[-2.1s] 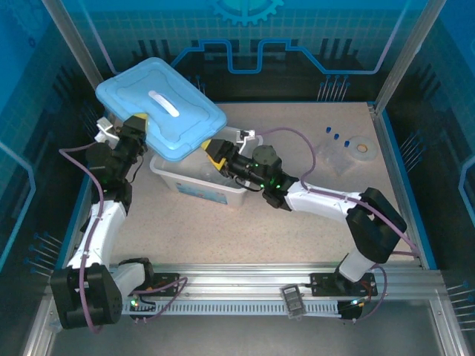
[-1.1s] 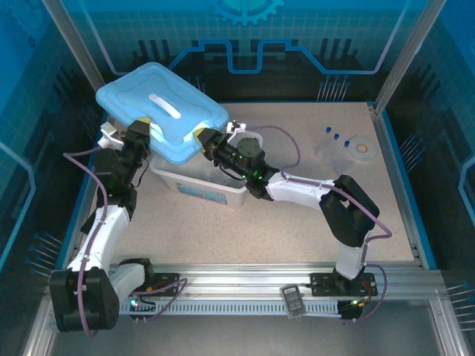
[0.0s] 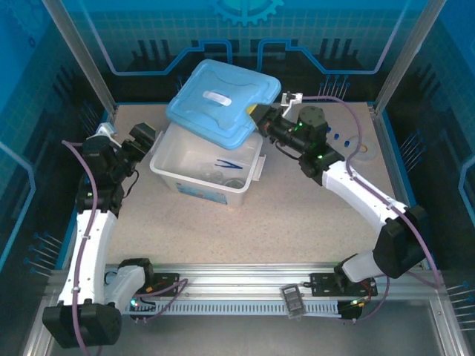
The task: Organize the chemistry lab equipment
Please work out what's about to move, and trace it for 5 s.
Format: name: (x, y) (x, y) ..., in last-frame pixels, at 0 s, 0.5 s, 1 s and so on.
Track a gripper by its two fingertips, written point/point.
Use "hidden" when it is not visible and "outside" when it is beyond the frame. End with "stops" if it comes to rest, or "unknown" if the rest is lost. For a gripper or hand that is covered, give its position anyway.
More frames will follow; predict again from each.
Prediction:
blue plastic lid: (223, 104) (216, 119) (209, 135) (204, 147) (209, 147) (212, 151) (215, 154) (216, 154) (215, 157) (214, 159) (212, 161)
robot's left gripper: (136, 147)/(150, 128) (128, 154)/(145, 136) (131, 163)/(147, 144) (138, 167)/(153, 148) (148, 170)/(165, 153) (152, 171)/(170, 155) (157, 171)/(177, 157) (158, 171)/(177, 157) (159, 178)/(177, 164) (160, 189)/(178, 174) (162, 194)/(179, 179)
robot's right gripper: (248, 110)/(248, 112) (251, 125)/(251, 127) (237, 139)/(237, 141) (237, 142)/(238, 144) (243, 144)/(243, 147) (247, 150)/(248, 160) (266, 152)/(270, 161) (273, 159)/(279, 169) (272, 160)/(280, 171) (268, 162)/(277, 174) (258, 162)/(267, 172)

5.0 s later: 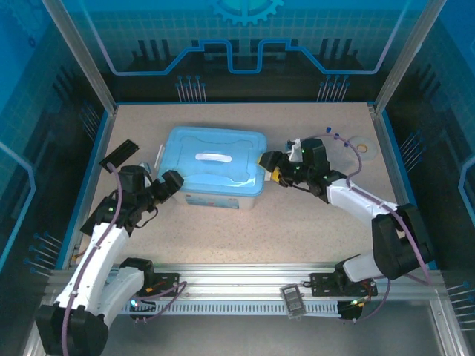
robot's left gripper: (162, 194)/(179, 179) (157, 195)/(177, 181) (156, 190)/(177, 176) (135, 178)/(155, 160) (140, 173)/(157, 155) (144, 176)/(160, 158) (152, 178)/(164, 161) (151, 172)/(163, 155) (153, 171)/(165, 156) (160, 171)/(174, 157) (160, 171)/(174, 157)
robot's right gripper: (258, 162)/(267, 172) (253, 162)/(262, 167) (255, 166)/(260, 168) (255, 164)/(262, 166) (252, 162)/(262, 164) (251, 161)/(261, 163) (250, 161)/(261, 163) (250, 160)/(261, 162) (244, 161)/(255, 162) (240, 161)/(251, 162) (253, 152)/(266, 153)

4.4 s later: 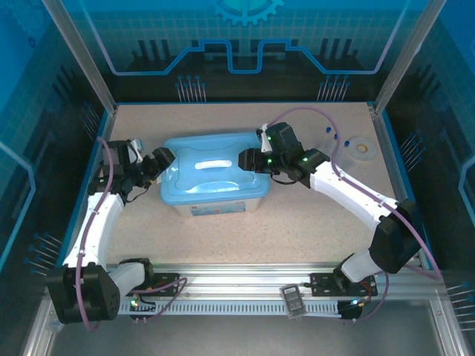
blue plastic lid: (215, 168) (215, 168) (215, 168) (215, 168) (216, 166) (218, 162) (221, 158) (225, 154) (232, 142) (237, 133) (239, 131)
translucent white storage box: (215, 175) (215, 175) (215, 175) (216, 175) (216, 174) (219, 170) (222, 166) (226, 162) (232, 151) (237, 143) (239, 141)
robot's left gripper: (159, 171)/(173, 157) (160, 171)/(174, 157) (159, 170)/(174, 156) (160, 170)/(175, 156) (163, 167)/(180, 155) (169, 165)/(189, 155) (174, 160)/(196, 153) (178, 155)/(199, 147) (187, 137)/(208, 130) (193, 130)/(213, 122) (195, 131)/(217, 122)
robot's right gripper: (240, 161)/(251, 162) (247, 157)/(260, 158) (261, 152)/(276, 155) (256, 160)/(271, 162) (251, 162)/(267, 163) (253, 161)/(269, 161) (256, 159)/(273, 160) (258, 155)/(275, 156) (265, 141)/(281, 143) (270, 125)/(285, 129) (272, 123)/(287, 127)

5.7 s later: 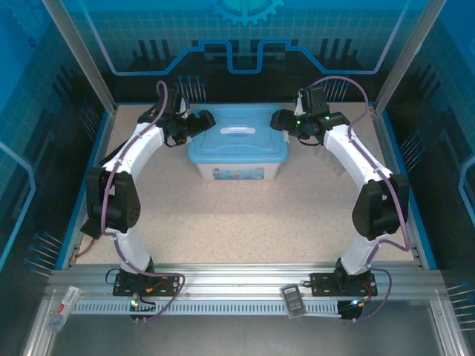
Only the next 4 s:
robot's left gripper: (191, 136)/(211, 124) (178, 136)/(198, 123) (158, 137)/(180, 125) (154, 159)/(176, 147) (163, 172)/(187, 168) (164, 168)/(190, 170) (158, 166)/(184, 167) (155, 164)/(179, 164) (156, 163)/(180, 164)
robot's right gripper: (274, 123)/(290, 128) (281, 125)/(298, 130) (289, 132)/(311, 135) (294, 151)/(319, 150) (302, 173)/(329, 172) (302, 177)/(330, 172) (300, 175)/(326, 169) (305, 172)/(330, 167) (306, 165)/(331, 161)

